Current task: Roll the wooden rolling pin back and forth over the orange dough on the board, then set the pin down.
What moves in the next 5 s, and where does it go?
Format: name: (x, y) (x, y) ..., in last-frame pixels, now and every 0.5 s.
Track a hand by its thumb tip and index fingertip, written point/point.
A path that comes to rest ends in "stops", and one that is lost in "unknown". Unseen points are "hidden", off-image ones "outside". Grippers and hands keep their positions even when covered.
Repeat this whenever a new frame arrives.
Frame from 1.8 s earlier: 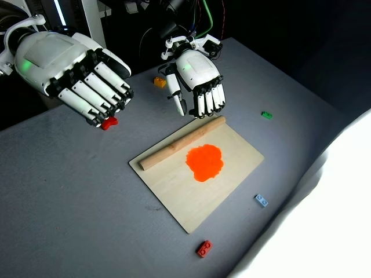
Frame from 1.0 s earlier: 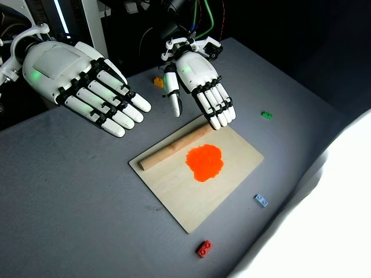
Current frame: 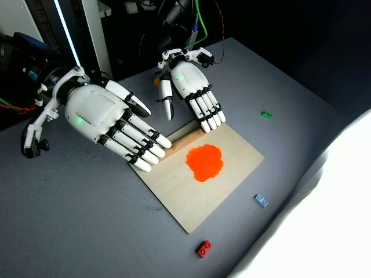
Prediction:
wooden rolling pin: (183, 142) (183, 142) (183, 142) (183, 141) (183, 141) (183, 141) (184, 143) (186, 145) (186, 145) (189, 147) (192, 150)
left robot hand: (149, 115)/(170, 145) (158, 121)/(179, 149) (167, 127)/(188, 152) (176, 133)/(197, 155) (176, 133)/(197, 155) (176, 134)/(197, 155) (176, 136)/(197, 157) (176, 138)/(198, 160) (178, 142)/(200, 164) (181, 146)/(203, 168) (184, 150)/(206, 173)
right robot hand: (170, 119)/(207, 131) (168, 120)/(203, 135) (166, 121)/(200, 138) (164, 122)/(197, 141) (167, 125)/(200, 142) (169, 128)/(203, 143) (171, 130)/(204, 145) (171, 132)/(204, 147) (172, 134)/(206, 149) (175, 136)/(210, 151) (178, 138)/(213, 153)

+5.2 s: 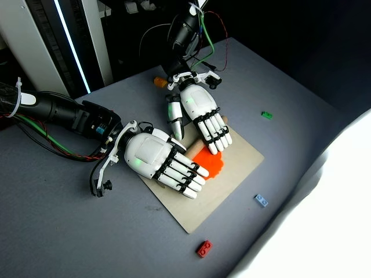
wooden rolling pin: (194, 151) (197, 153) (199, 153) (203, 155) (204, 157) (205, 158) (207, 160) (209, 162) (210, 164) (212, 166) (214, 168)
left robot hand: (185, 151)/(208, 174) (188, 155)/(211, 179) (189, 157)/(210, 182) (191, 158)/(213, 184) (192, 160)/(213, 186) (193, 162)/(214, 188) (195, 164)/(217, 191) (197, 166)/(220, 194) (199, 169)/(221, 197) (200, 171)/(222, 202) (201, 175)/(223, 206)
right robot hand: (180, 139)/(214, 153) (181, 142)/(216, 156) (187, 145)/(223, 159) (191, 148)/(228, 160) (193, 151)/(230, 164) (196, 154)/(233, 166) (198, 156)/(236, 169) (201, 159)/(239, 171) (202, 162)/(240, 175) (205, 165)/(242, 177) (207, 167)/(245, 179)

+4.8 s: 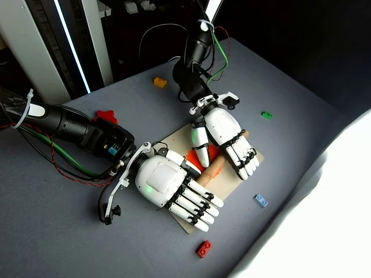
left robot hand: (201, 174)/(223, 204) (201, 176)/(223, 207) (202, 177)/(224, 209) (202, 175)/(225, 206) (202, 173)/(225, 203) (203, 170)/(228, 199) (205, 167)/(230, 195) (204, 163)/(226, 190) (202, 161)/(220, 187) (199, 160)/(219, 186) (197, 158)/(217, 184)
right robot hand: (206, 166)/(245, 179) (207, 167)/(245, 180) (208, 168)/(246, 181) (209, 170)/(247, 183) (209, 170)/(246, 184) (209, 169)/(244, 183) (208, 167)/(242, 182) (207, 164)/(238, 179) (208, 162)/(235, 177) (205, 158)/(232, 174) (201, 152)/(229, 169)

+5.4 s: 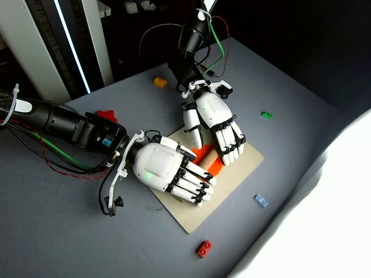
wooden rolling pin: (208, 160) (203, 157) (198, 154) (195, 152) (190, 148) (187, 143) stops
left robot hand: (196, 157)/(216, 182) (190, 155)/(210, 179) (184, 151)/(203, 174) (179, 149)/(199, 173) (176, 145)/(195, 168) (175, 143)/(194, 166) (174, 144)/(193, 167) (175, 144)/(195, 169) (171, 140)/(194, 167) (149, 136)/(172, 170) (125, 129)/(147, 171)
right robot hand: (198, 148)/(227, 164) (194, 145)/(220, 162) (190, 142)/(216, 159) (187, 139)/(213, 158) (186, 136)/(212, 154) (184, 133)/(209, 152) (184, 133)/(209, 151) (185, 134)/(211, 153) (190, 133)/(217, 155) (194, 122)/(221, 150) (184, 108)/(207, 141)

